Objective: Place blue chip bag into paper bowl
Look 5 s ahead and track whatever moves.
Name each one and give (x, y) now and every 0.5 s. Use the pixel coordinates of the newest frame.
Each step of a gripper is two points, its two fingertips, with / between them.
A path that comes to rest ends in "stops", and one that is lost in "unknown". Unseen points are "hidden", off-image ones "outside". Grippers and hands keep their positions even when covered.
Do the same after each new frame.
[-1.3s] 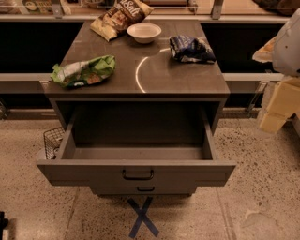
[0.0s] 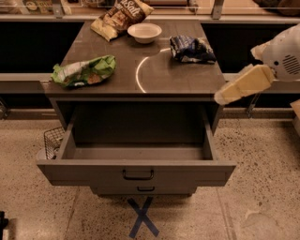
blue chip bag: (191, 50) (191, 50) (191, 50) (191, 50) (191, 50) (192, 50) (192, 50) (191, 49) (186, 46) (177, 39) (161, 23)
robot gripper: (219, 100)/(217, 95) (199, 79)/(200, 74) (210, 59)/(210, 55) (216, 45)/(216, 41) (199, 49)/(201, 44) (192, 52)/(194, 46) (185, 55)/(188, 48) (179, 56)/(183, 50) (176, 54)/(180, 49) (171, 46)/(174, 42) (159, 30)/(161, 25)

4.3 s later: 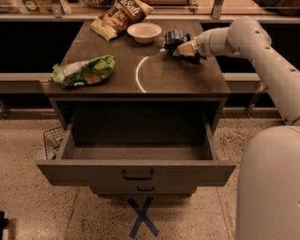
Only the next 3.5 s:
blue chip bag: (183, 44) (166, 28) (150, 12) (144, 8) (142, 6) (144, 6) (145, 16) (146, 27)
robot gripper: (175, 52)/(178, 48) (163, 35)/(165, 31) (150, 18)/(153, 14) (144, 13)/(147, 9) (142, 9)/(144, 5) (143, 9)/(145, 5) (139, 14)/(143, 6) (134, 18)/(141, 7)

